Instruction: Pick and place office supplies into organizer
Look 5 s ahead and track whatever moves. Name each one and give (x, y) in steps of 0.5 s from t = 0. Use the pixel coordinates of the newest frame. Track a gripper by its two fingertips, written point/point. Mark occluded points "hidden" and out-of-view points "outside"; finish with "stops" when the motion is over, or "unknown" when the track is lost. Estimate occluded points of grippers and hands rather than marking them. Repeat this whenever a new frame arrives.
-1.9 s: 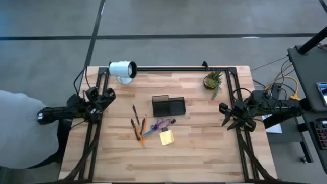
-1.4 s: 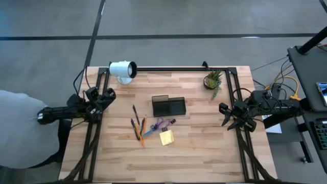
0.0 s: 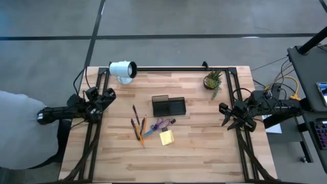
robot's right gripper: (226, 130)/(222, 127) (216, 114)/(213, 111) (212, 110)/(209, 108) (182, 120)/(183, 120) (175, 127)/(177, 125) (172, 128)/(177, 123) (172, 126)/(178, 120) (171, 122)/(176, 116) (169, 120)/(174, 116) (173, 120)/(175, 117) (174, 120)/(174, 120)

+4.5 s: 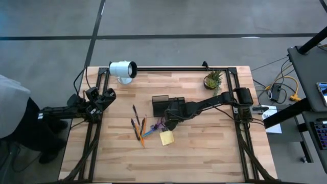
robot's right gripper: (173, 120)/(175, 117) (174, 120)/(174, 120) (184, 116)/(184, 116) (188, 123)/(190, 118) (187, 125)/(190, 120) (185, 123)/(188, 117) (187, 120)/(188, 118) (185, 119)/(185, 119) (176, 119)/(176, 119) (162, 116)/(162, 116) (159, 114)/(159, 114)

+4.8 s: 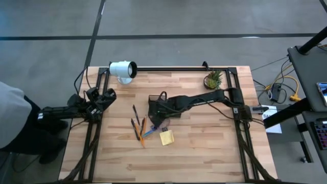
robot's right gripper: (158, 116)/(159, 116) (160, 111)/(163, 110) (165, 126)/(166, 121) (164, 130)/(164, 125) (163, 129)/(163, 125) (165, 132)/(165, 129) (166, 132)/(166, 132) (157, 116)/(157, 116) (154, 111)/(154, 111) (153, 113)/(154, 111) (157, 131)/(156, 125)

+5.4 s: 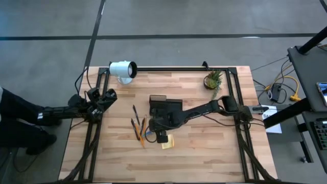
robot's right gripper: (156, 131)/(156, 125) (155, 129)/(155, 124) (156, 123)/(156, 120) (157, 122)/(157, 121) (156, 119)/(156, 119) (155, 109)/(155, 108) (159, 111)/(160, 110) (158, 115)/(160, 110) (158, 132)/(156, 127) (156, 131)/(154, 126) (156, 128)/(155, 126)

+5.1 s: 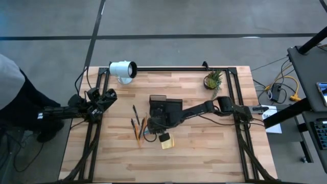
robot's right gripper: (156, 127)/(155, 126) (153, 113)/(153, 113) (157, 111)/(157, 111) (155, 110)/(155, 110) (153, 111)/(156, 108) (155, 125)/(153, 120) (158, 131)/(156, 126) (156, 130)/(153, 123) (163, 126)/(161, 119) (168, 126)/(165, 119) (170, 124)/(168, 120)

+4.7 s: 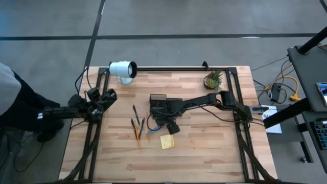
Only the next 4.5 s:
purple and blue scissors: (162, 125) (164, 123) (159, 122) (158, 115) (164, 99) (169, 87) (169, 91) (168, 93) (166, 95) (166, 95)
robot's right gripper: (168, 126)/(166, 119) (170, 123)/(169, 121) (168, 124)/(167, 123) (166, 106)/(167, 105) (176, 87)/(175, 86) (176, 84)/(175, 83) (174, 86)/(173, 85) (173, 89)/(170, 87) (169, 92)/(166, 89) (159, 115)/(158, 109)

